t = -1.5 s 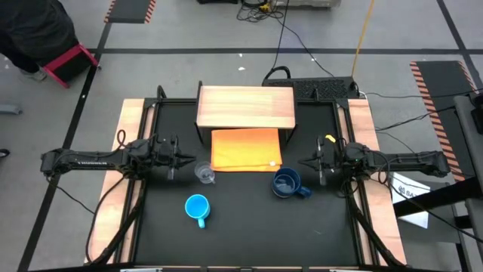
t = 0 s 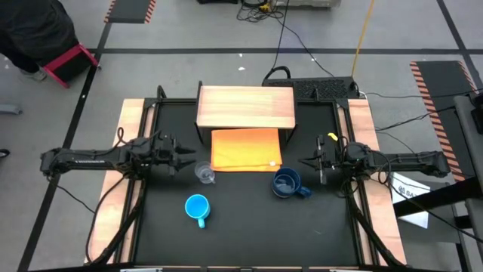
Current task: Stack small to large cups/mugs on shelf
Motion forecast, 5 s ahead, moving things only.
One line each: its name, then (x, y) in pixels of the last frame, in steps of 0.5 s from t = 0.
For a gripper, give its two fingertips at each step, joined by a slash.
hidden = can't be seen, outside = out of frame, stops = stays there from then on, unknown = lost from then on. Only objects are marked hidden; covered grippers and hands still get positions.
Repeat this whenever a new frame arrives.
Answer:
left gripper: (196, 151)/(196, 161) (200, 152)/(200, 163) (203, 154)/(203, 165) (202, 157)/(202, 168) (201, 158)/(201, 169) (202, 159)/(201, 167) (203, 162)/(202, 170) (204, 165)/(202, 170) (204, 165)/(202, 168) (204, 162)/(203, 164) (203, 153)/(203, 155)

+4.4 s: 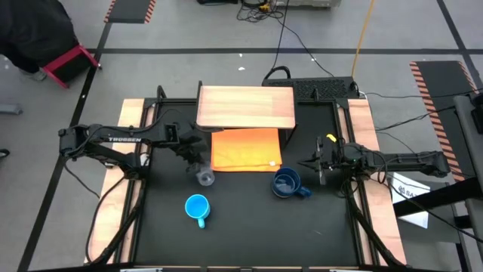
clear plastic cup: (205, 175) (205, 167) (195, 155) (197, 156) (198, 157) (198, 155) (199, 151) (201, 135) (204, 119) (206, 104) (209, 96)
left gripper: (204, 164)/(202, 166) (206, 155)/(205, 157) (193, 144)/(192, 146) (193, 145)/(193, 147) (193, 146)/(193, 148) (192, 145)/(192, 147) (191, 141)/(191, 144) (192, 126)/(192, 128) (196, 110)/(196, 112) (202, 94)/(201, 96) (207, 84)/(206, 86)

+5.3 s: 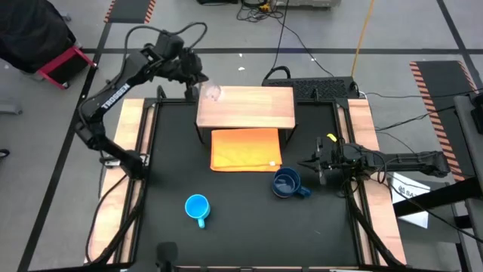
clear plastic cup: (209, 91) (213, 96) (212, 102) (214, 105) (214, 108) (214, 109) (216, 108) stops
left gripper: (209, 78)/(208, 80) (213, 84)/(212, 86) (213, 90)/(211, 92) (215, 93)/(214, 96) (217, 96)/(216, 98) (217, 97)/(216, 99) (219, 96)/(217, 98) (220, 94)/(218, 96) (221, 88)/(220, 90) (217, 92)/(215, 97) (213, 95)/(212, 101)

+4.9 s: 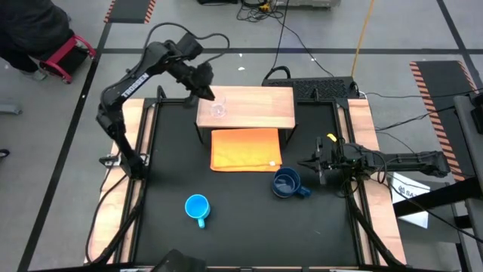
left gripper: (215, 94)/(214, 100) (202, 99)/(200, 105) (198, 99)/(196, 105) (183, 100)/(183, 105) (174, 104)/(176, 107) (178, 113)/(179, 115) (182, 125)/(183, 127) (186, 138)/(186, 140) (190, 151)/(190, 153) (192, 165)/(192, 167) (190, 178)/(189, 181)

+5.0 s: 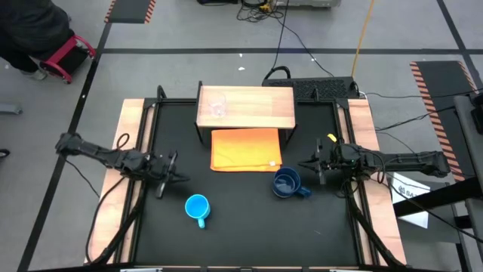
left gripper: (190, 178)/(189, 181) (191, 184)/(190, 187) (190, 192)/(188, 194) (195, 194)/(192, 197) (198, 196)/(192, 201) (197, 195)/(192, 200) (196, 198)/(190, 202) stops

